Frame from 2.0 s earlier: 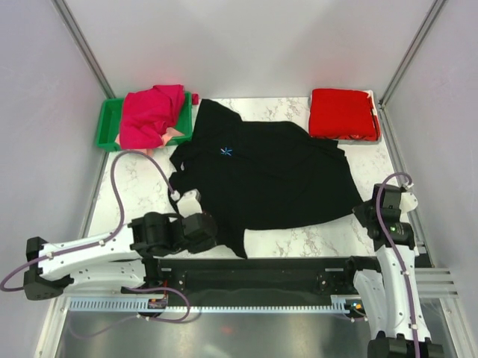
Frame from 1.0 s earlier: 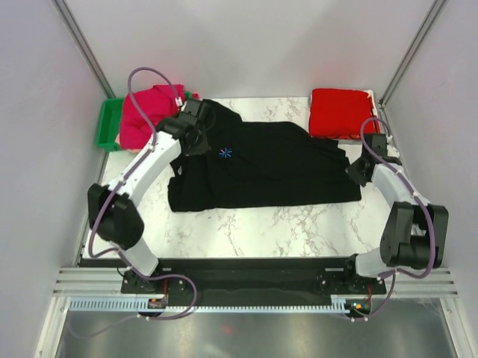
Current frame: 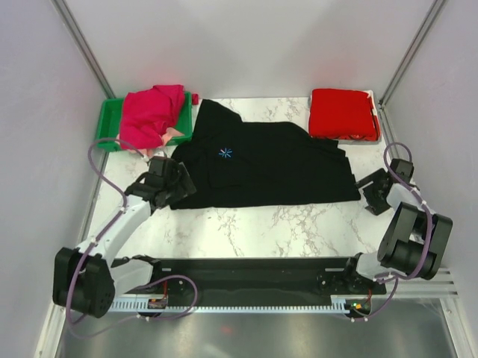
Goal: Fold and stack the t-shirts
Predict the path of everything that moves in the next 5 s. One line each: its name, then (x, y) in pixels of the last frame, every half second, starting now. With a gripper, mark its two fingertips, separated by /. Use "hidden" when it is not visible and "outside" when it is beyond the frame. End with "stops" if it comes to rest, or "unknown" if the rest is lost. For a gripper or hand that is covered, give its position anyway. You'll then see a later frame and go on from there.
black t-shirt: (258, 161) (258, 161) (258, 161) (258, 161) (257, 161) (258, 158) (256, 187) (254, 190) (253, 194) stops
robot's left gripper: (173, 199)/(194, 188) (178, 204)/(194, 190) (181, 199)/(194, 187) (180, 199)/(194, 187) (186, 197)/(188, 195) (182, 158)/(182, 158) (174, 215)/(174, 215) (168, 229)/(174, 218) (151, 206)/(168, 187) (150, 196)/(173, 184) (151, 195)/(174, 184)
robot's right gripper: (355, 189)/(366, 207) (355, 186)/(360, 195) (355, 187)/(365, 202) (354, 194)/(360, 203) (352, 195)/(352, 195) (363, 172)/(363, 172) (356, 222)/(356, 222) (355, 220)/(360, 235) (350, 187)/(363, 208) (331, 157)/(343, 166) (331, 160)/(339, 165)

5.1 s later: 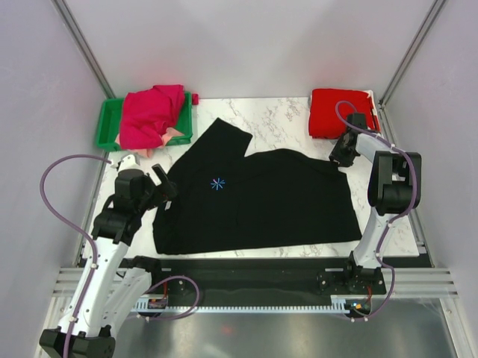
black t-shirt: (252, 196) (252, 196) (252, 196) (252, 196) (252, 196) (252, 196) (253, 198) (256, 203) (257, 209) (256, 211) (257, 207)
robot's left gripper: (152, 195)/(174, 184) (165, 173)/(187, 164) (204, 122)/(222, 117) (211, 122)/(228, 117) (219, 125)/(228, 121) (224, 127)/(224, 127) (204, 124)/(204, 124) (188, 164)/(188, 164) (181, 185)/(181, 185) (168, 211)/(187, 199) (171, 219)/(190, 205)
robot's right gripper: (332, 162)/(339, 165) (335, 159)/(335, 159) (325, 143)/(325, 143) (316, 149)/(316, 149) (315, 150)/(315, 150) (315, 149)/(315, 149) (320, 144)/(320, 144) (334, 156)/(334, 156) (348, 161)/(348, 161) (345, 176)/(360, 193) (322, 163)/(340, 175)

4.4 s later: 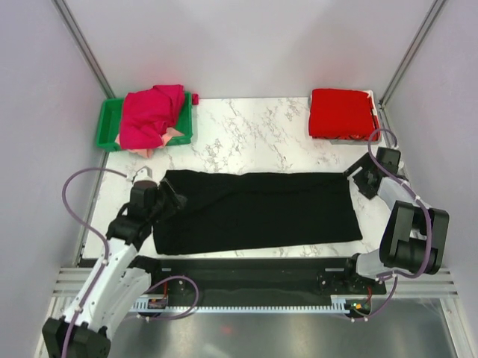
black t-shirt: (256, 211) (257, 207) (257, 203) (248, 198) (249, 201) (248, 199) (246, 185) (252, 172) stops
robot's left gripper: (171, 206)/(185, 198) (169, 217)/(187, 204) (185, 215)/(205, 204) (233, 146)/(252, 138) (222, 114)/(242, 105) (196, 163)/(217, 154) (194, 185)/(215, 177) (204, 203)/(225, 198) (204, 241)/(223, 235) (211, 247)/(226, 241) (214, 245)/(223, 241)
robot's right gripper: (345, 174)/(358, 189) (328, 162)/(346, 176) (304, 183)/(322, 193) (240, 234)/(261, 236) (252, 185)/(277, 187) (266, 153)/(287, 156) (251, 125)/(268, 132) (254, 120)/(271, 128) (284, 173)/(304, 179) (287, 232)/(301, 235) (289, 241)/(294, 242)

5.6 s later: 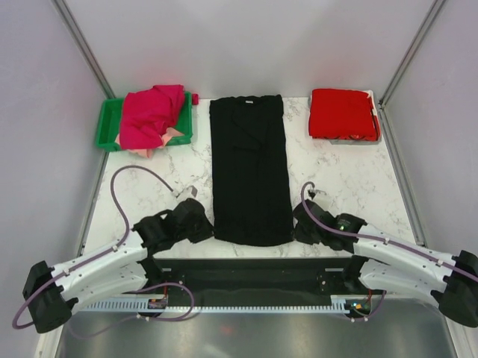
black t-shirt: (250, 171) (249, 146) (249, 144) (249, 143) (249, 143) (249, 143) (249, 145) (253, 159) (253, 182) (253, 176) (250, 169)
robot's left gripper: (216, 231)/(216, 231) (211, 167)/(211, 167) (212, 144)/(222, 140) (196, 161)/(216, 151) (201, 195)/(218, 187) (212, 192)/(219, 188) (218, 190)/(218, 190) (224, 202)/(224, 202) (217, 221)/(217, 221) (210, 186)/(210, 186) (206, 159)/(206, 159)
robot's right gripper: (292, 235)/(292, 235) (287, 160)/(287, 160) (271, 137)/(287, 141) (288, 158)/(309, 164) (284, 183)/(298, 188) (284, 182)/(290, 184) (286, 184)/(287, 184) (295, 199)/(295, 199) (306, 206)/(306, 206) (298, 166)/(298, 166) (287, 145)/(287, 145)

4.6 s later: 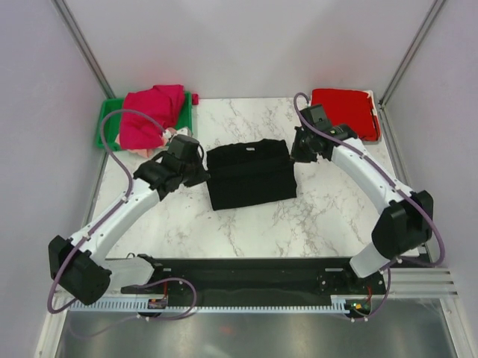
black t-shirt: (251, 174) (249, 168) (249, 168) (249, 168) (249, 167) (249, 166) (292, 131) (325, 106) (333, 106) (335, 111) (335, 113)
robot's left gripper: (207, 175)/(207, 175) (206, 153)/(206, 153) (191, 148)/(211, 139) (184, 157)/(207, 149) (164, 189)/(188, 184) stops
robot's right gripper: (293, 159)/(293, 159) (283, 142)/(283, 142) (281, 148)/(302, 153) (272, 175)/(292, 180) (271, 150)/(289, 156) (276, 151)/(276, 151) (307, 111)/(307, 111) (336, 69)/(336, 69) (352, 77)/(352, 77) (363, 96)/(369, 97) (388, 49)/(412, 63)

